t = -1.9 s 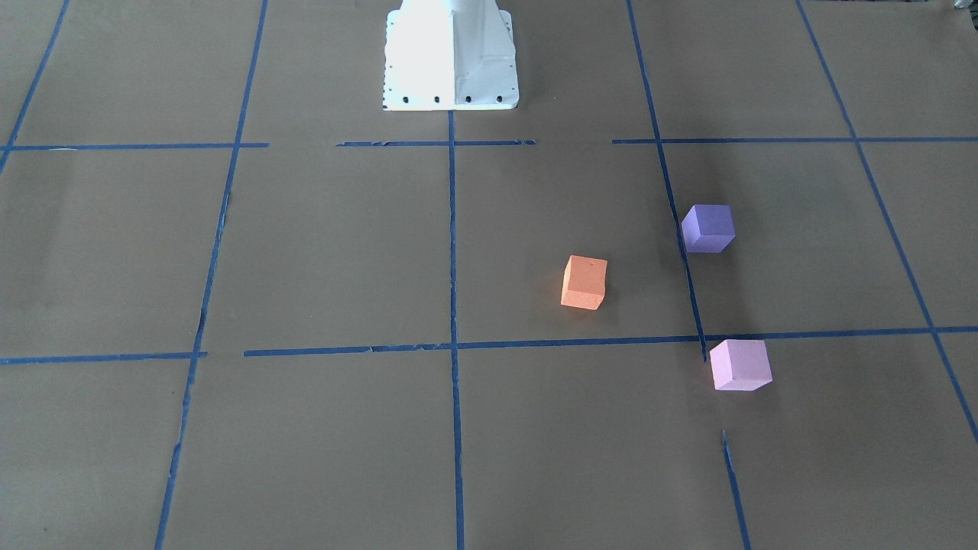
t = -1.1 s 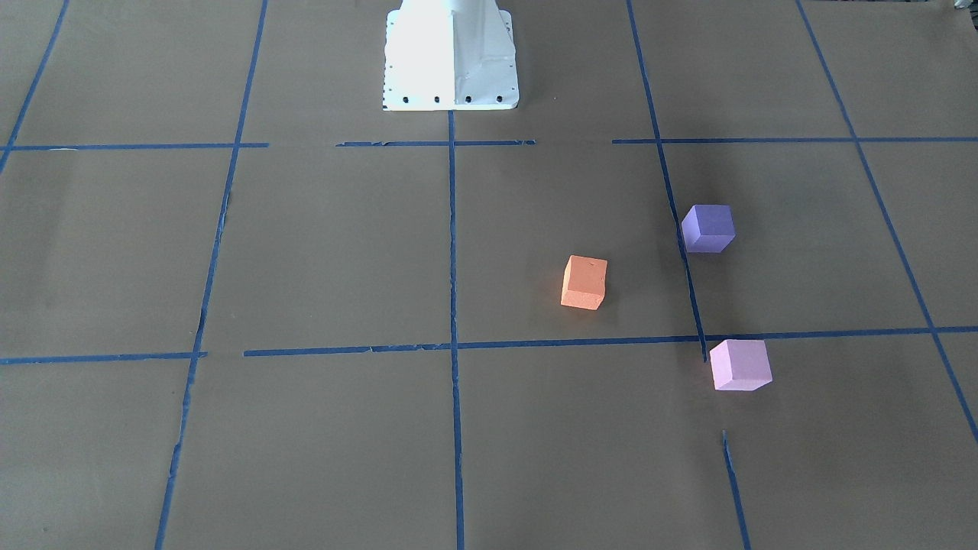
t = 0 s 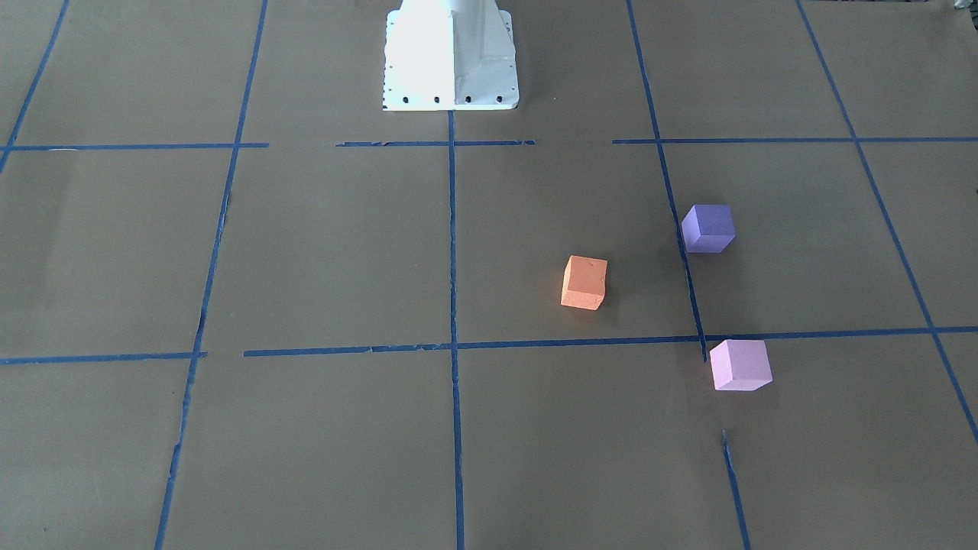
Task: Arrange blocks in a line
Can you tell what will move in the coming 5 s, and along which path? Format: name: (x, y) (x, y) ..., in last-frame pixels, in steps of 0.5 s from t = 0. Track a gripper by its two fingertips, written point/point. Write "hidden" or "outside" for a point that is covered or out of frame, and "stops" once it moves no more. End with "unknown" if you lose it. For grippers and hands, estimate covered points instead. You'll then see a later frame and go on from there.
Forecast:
orange block: (584, 283) (584, 283) (584, 283) (584, 283) (584, 283) (585, 283) (585, 283) (585, 283) (585, 283) (590, 273) (603, 247)
robot's left gripper: outside (794, 203)/(722, 191) (659, 220)/(595, 210) (616, 258)/(557, 252) (608, 277)/(551, 275) (615, 290)/(559, 289) (618, 298)/(563, 296) (615, 296)/(560, 293) (605, 289)/(552, 285) (595, 288)/(560, 286) (603, 247)/(572, 245)

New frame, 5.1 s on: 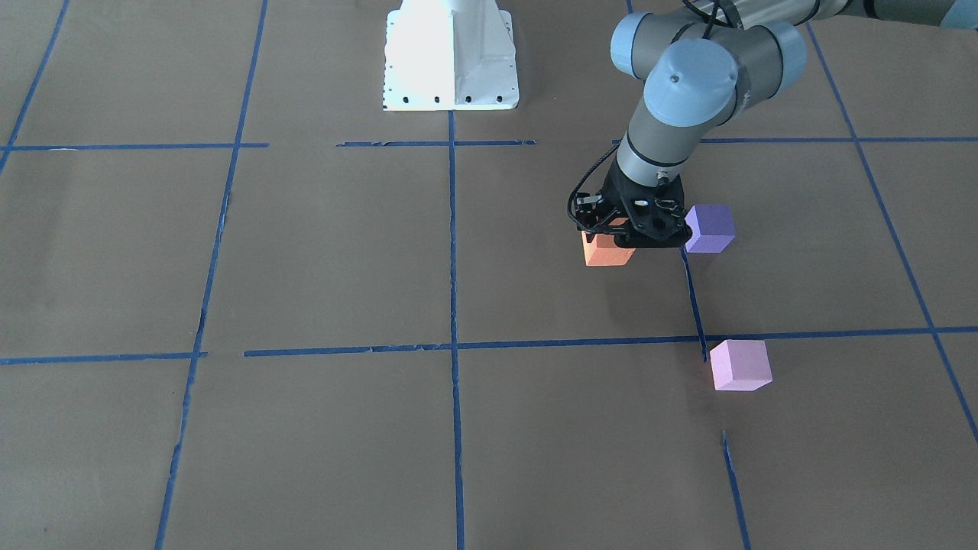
orange block: (607, 240) (666, 261) (719, 280) (721, 282) stops
robot's left gripper: (617, 242)/(586, 242) (697, 261)/(665, 263) (730, 283)/(699, 284) (736, 288)/(706, 289) (736, 288)/(706, 290) (736, 288)/(706, 290) (741, 288)/(701, 290) (747, 286)/(694, 287) (773, 281)/(714, 279) (946, 281)/(866, 267) outside

